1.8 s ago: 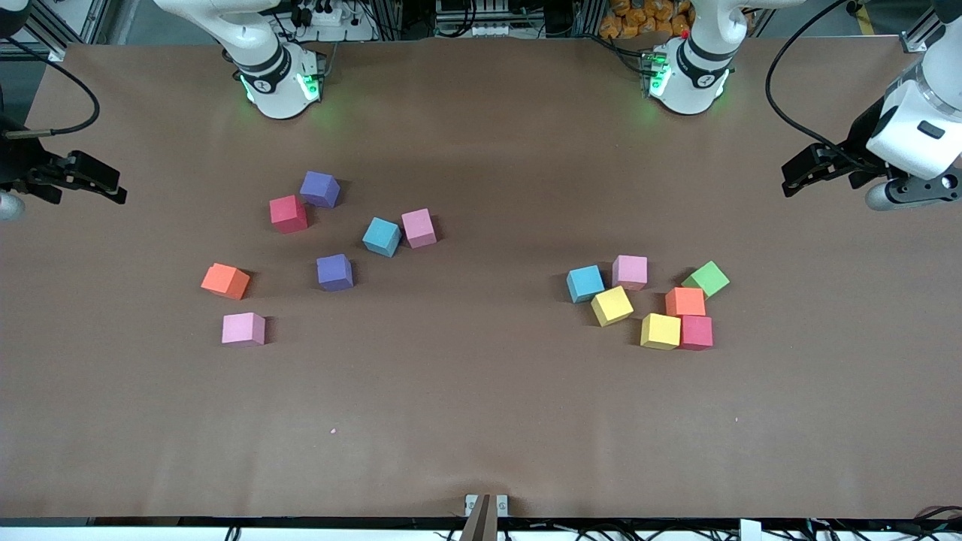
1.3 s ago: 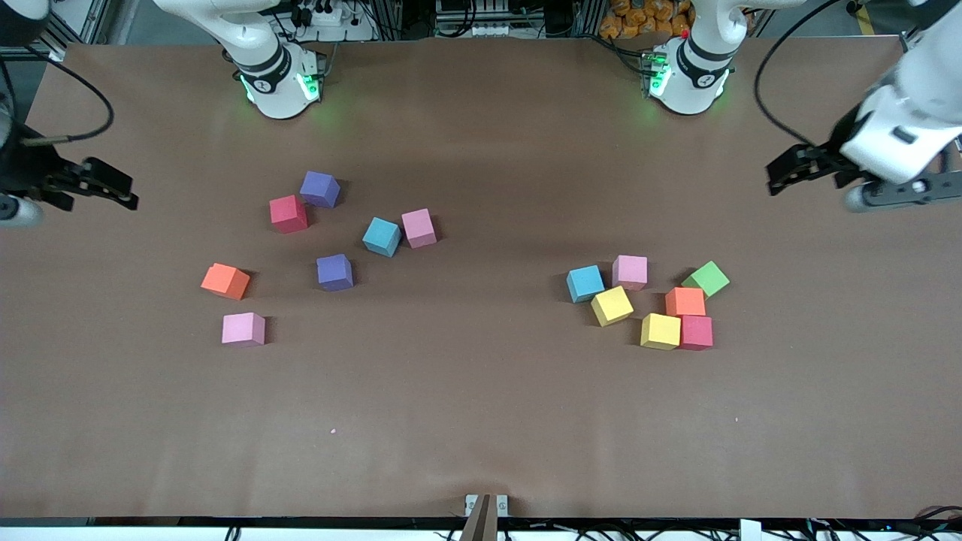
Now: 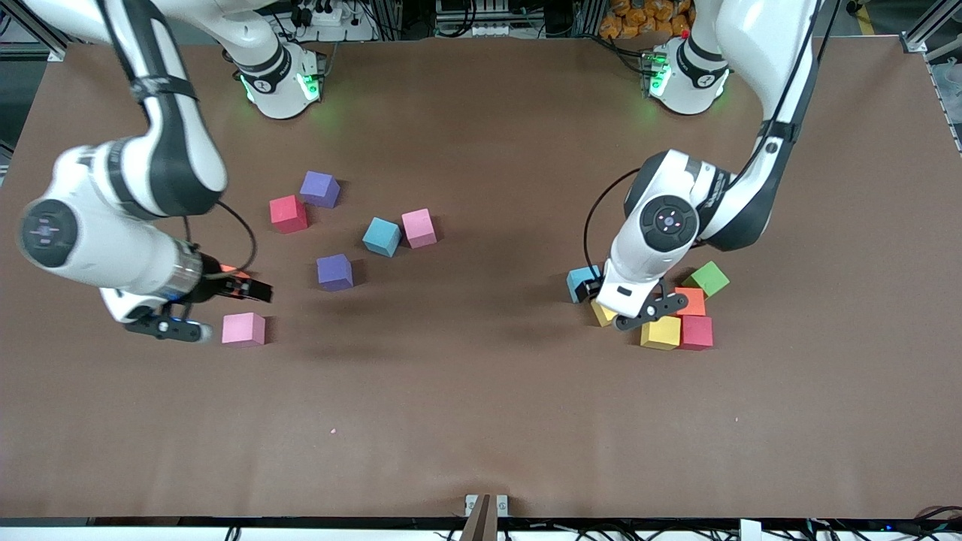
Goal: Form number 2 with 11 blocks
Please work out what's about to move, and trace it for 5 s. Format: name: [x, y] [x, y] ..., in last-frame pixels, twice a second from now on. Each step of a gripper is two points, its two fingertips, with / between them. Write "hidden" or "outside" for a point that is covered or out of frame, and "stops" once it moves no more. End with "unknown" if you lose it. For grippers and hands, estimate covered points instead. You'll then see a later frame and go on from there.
yellow cube: [612, 305] [612, 305] [612, 305] hidden hidden hidden hidden hidden [512, 184] hidden hidden
light blue cube: [382, 236] [382, 236] [382, 236] [382, 236] [382, 236] [382, 236] [382, 236] [382, 237] [371, 238] [360, 238] [359, 240]
robot's left gripper: [589, 299]/[630, 283] [596, 316]/[636, 303] [596, 327]/[634, 315] [594, 319]/[633, 308] [592, 311]/[630, 300] [596, 310]/[623, 302] [605, 299]/[631, 292] [535, 236]/[562, 231] [481, 183]/[506, 181] [471, 159]/[494, 156] [480, 157]/[502, 156]
robot's right gripper: [225, 291]/[269, 298] [272, 308]/[314, 316] [281, 294]/[323, 300] [315, 263]/[356, 266] [341, 235]/[378, 246] [349, 238]/[385, 250] [362, 234]/[395, 247] [367, 229]/[396, 240] [367, 230]/[387, 239] [352, 227]/[368, 242] [353, 230]/[368, 247]

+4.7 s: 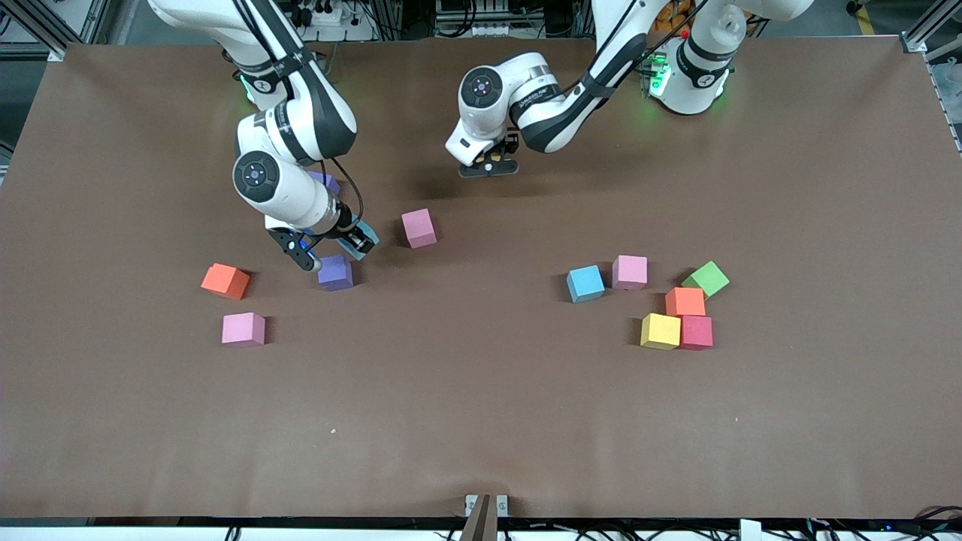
light blue cube: [359, 239] [359, 240] [363, 237] [395, 216] [428, 184] [442, 171] [452, 167] [457, 167] [461, 165] stops
robot's left gripper: [475, 157]/[497, 155] [478, 157]/[504, 156] [475, 168]/[513, 163] [529, 233]/[571, 226] [595, 294]/[640, 303] [636, 301]/[666, 335] [671, 303]/[683, 343] [672, 303]/[682, 343] [663, 306]/[672, 346] [659, 313]/[666, 353] [657, 317]/[663, 357]
robot's right gripper: [353, 228]/[368, 244] [354, 231]/[368, 248] [357, 229]/[371, 247] [393, 204]/[405, 223] [425, 173]/[434, 193] [449, 156]/[455, 176] [451, 161]/[455, 181] [459, 159]/[462, 179] [463, 158]/[465, 178] stops

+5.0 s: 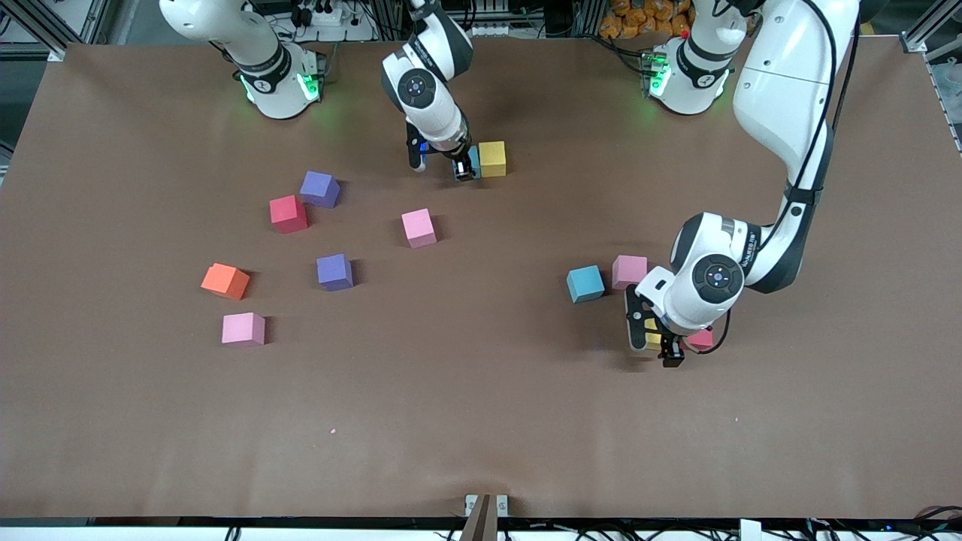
yellow cube: [651, 334] [649, 333] [637, 320] [607, 288] [579, 250] [554, 214] [542, 189] [533, 171] [529, 168] stops
robot's left gripper: [657, 317]/[663, 357] [655, 321]/[660, 352] [641, 314]/[643, 337] [619, 279]/[619, 303] [578, 240]/[578, 263] [545, 198]/[547, 220] [537, 179]/[541, 199] [528, 162]/[533, 181] [526, 160]/[530, 179] [522, 159]/[525, 177] [518, 158]/[521, 177]
robot's right gripper: [469, 155]/[471, 174] [469, 152]/[471, 176] [470, 146]/[473, 178] [465, 143]/[468, 177] [431, 158]/[437, 194] [377, 194]/[389, 231] [358, 202]/[372, 240] stops

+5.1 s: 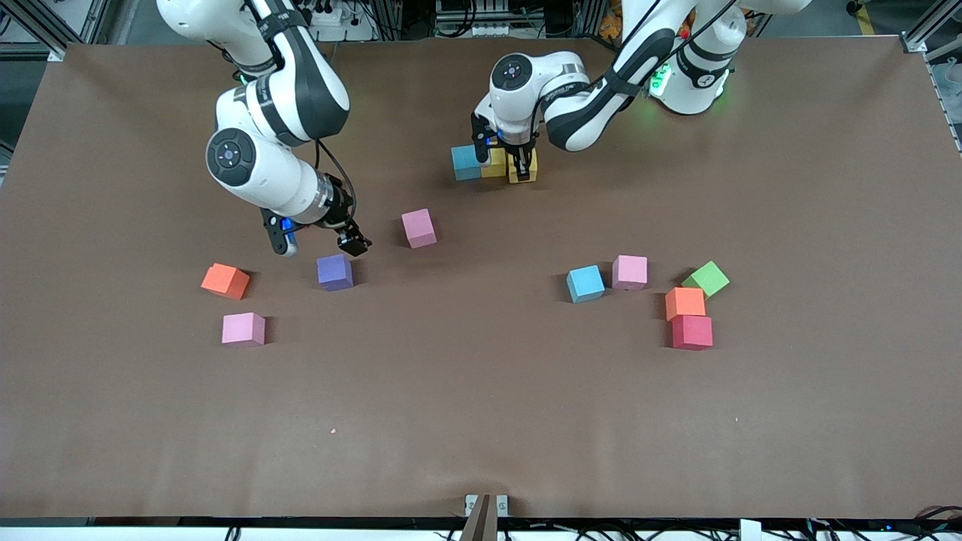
robot's left gripper: [518, 158]/[522, 176] [519, 156]/[521, 174] [517, 155]/[519, 173] [515, 152]/[517, 170] [514, 145]/[517, 176] [513, 149]/[518, 181] [514, 147]/[522, 179] [541, 193]/[566, 226] [603, 239]/[642, 265] [624, 262]/[670, 267] [619, 270]/[662, 262]
robot's right gripper: [353, 205]/[368, 243] [348, 206]/[372, 239] [343, 205]/[379, 223] [342, 218]/[384, 221] [360, 232]/[401, 223] [371, 238]/[411, 226] [376, 235]/[414, 224] [390, 234]/[427, 223] [397, 234]/[433, 223] [402, 236]/[436, 226] [417, 233]/[439, 227]

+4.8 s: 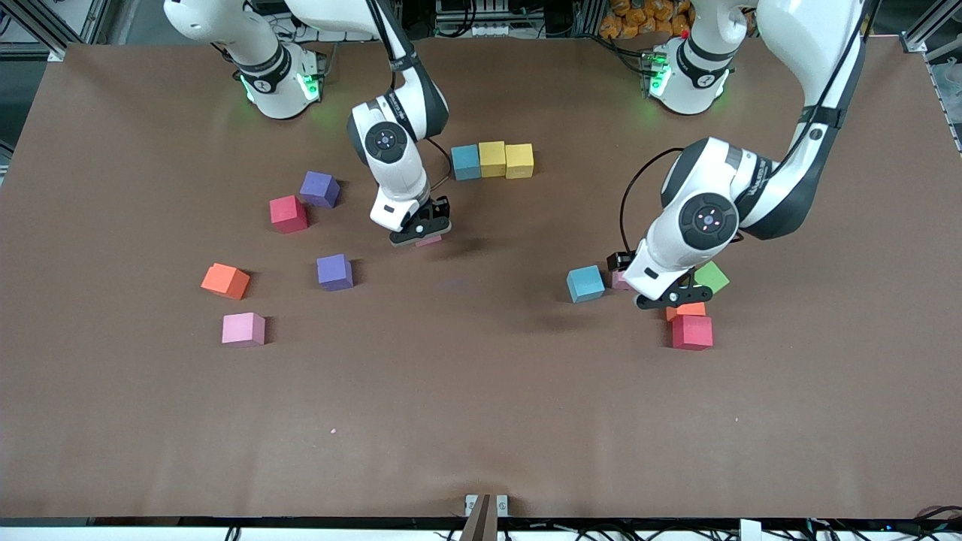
pink cube: [427, 225] [446, 225] [477, 208] [500, 198] [512, 193] [516, 190] [519, 185] stops
pink cube: [630, 272] [630, 272] [630, 272] [630, 272] [630, 272] [627, 268] [620, 259] [611, 248] [604, 244] [589, 242] [561, 236]
robot's left gripper: [620, 268]/[664, 262] [621, 273]/[663, 266] [615, 274]/[655, 268] [613, 276]/[652, 274] [617, 277]/[643, 275] [615, 275]/[639, 275] [606, 261]/[630, 262] [597, 251]/[621, 252] [591, 249]/[616, 250] [575, 247]/[599, 247] [548, 240]/[571, 239]
robot's right gripper: [414, 233]/[436, 226] [432, 229]/[456, 224] [466, 208]/[490, 205] [491, 197]/[514, 196] [502, 194]/[525, 193] [505, 194]/[528, 193] [508, 186]/[530, 186] [510, 183]/[531, 183] [501, 189]/[538, 189] [456, 209]/[497, 215] [348, 256]/[395, 262]

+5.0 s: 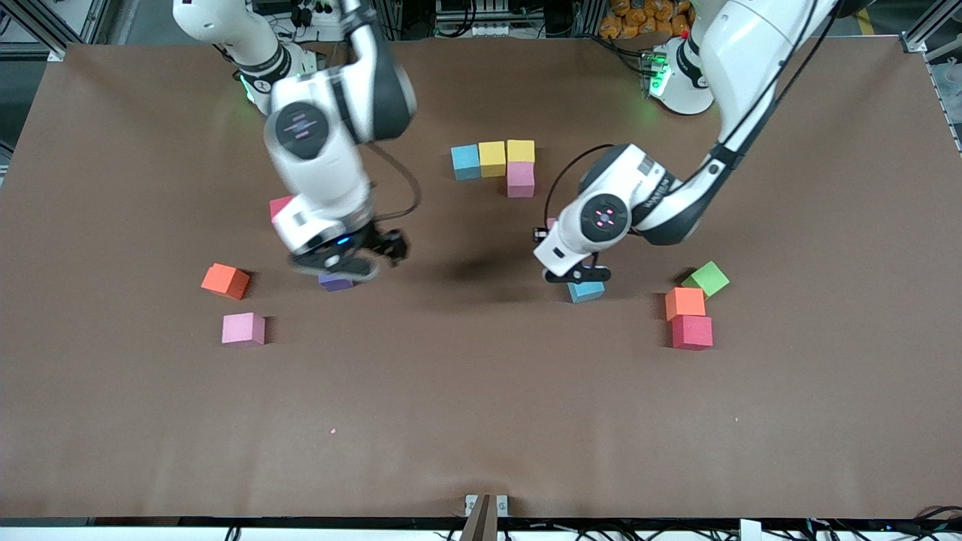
pink cube: [561, 236] [537, 231] hidden [526, 219] [524, 217] stops
purple cube: [335, 272] [335, 272] [335, 272] [335, 272] [335, 272] [336, 272] [342, 273] [351, 271] [360, 270] [369, 265] [379, 260]
robot's left gripper: [547, 239]/[570, 238] [523, 232]/[546, 230] [512, 222]/[534, 218] [508, 214]/[530, 212] [509, 213]/[531, 211] [506, 209]/[528, 207] [507, 209]/[529, 207] [507, 209]/[530, 207] [508, 209]/[531, 207] [509, 209]/[533, 207] [503, 214]/[540, 209]
robot's right gripper: [345, 257]/[392, 263] [284, 302]/[328, 302] [287, 303]/[328, 300] [313, 285]/[352, 280] [314, 279]/[353, 273] [315, 274]/[351, 268] [328, 275]/[351, 269] [342, 276]/[364, 264] [352, 274]/[367, 256] [356, 272]/[367, 252] [370, 267]/[379, 246]

